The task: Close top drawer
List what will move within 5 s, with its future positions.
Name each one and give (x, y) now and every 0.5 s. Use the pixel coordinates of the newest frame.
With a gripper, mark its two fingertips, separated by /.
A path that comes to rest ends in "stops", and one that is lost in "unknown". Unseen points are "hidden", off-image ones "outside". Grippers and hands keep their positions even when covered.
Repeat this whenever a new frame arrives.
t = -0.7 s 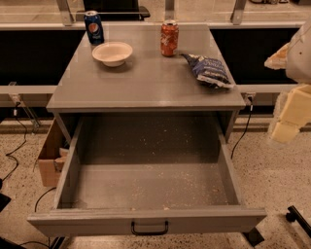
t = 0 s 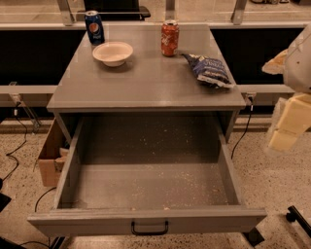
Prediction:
grey top drawer with black handle: (148, 170) (148, 170) (148, 170) (148, 170) (148, 170) (148, 169) (148, 165) (148, 152) (148, 143) (148, 134) (148, 130)
white gripper with yellow fingers: (263, 69)/(273, 152) (242, 117)/(242, 172) (217, 177)/(216, 202) (199, 235)/(199, 237) (198, 247)/(199, 247) (192, 246)/(193, 247) (173, 236)/(173, 241) (173, 231)/(173, 235) (173, 217)/(173, 221) (173, 202)/(174, 206) (175, 181)/(175, 185)

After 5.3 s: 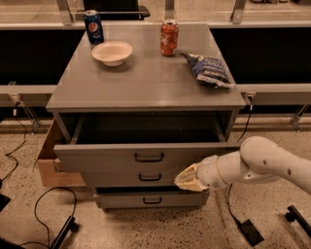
grey top drawer with black handle: (148, 123) (148, 121) (148, 119) (148, 118) (148, 117) (148, 116) (148, 112) stops
white gripper with yellow fingers: (175, 180)/(176, 184) (178, 164)/(178, 168) (181, 150)/(182, 154) (181, 148)/(182, 151) (181, 147)/(180, 157) (181, 143)/(181, 165) (183, 137)/(185, 176) (179, 144)/(179, 167) (171, 160)/(171, 163) (167, 172)/(168, 177) (173, 181)/(173, 185)

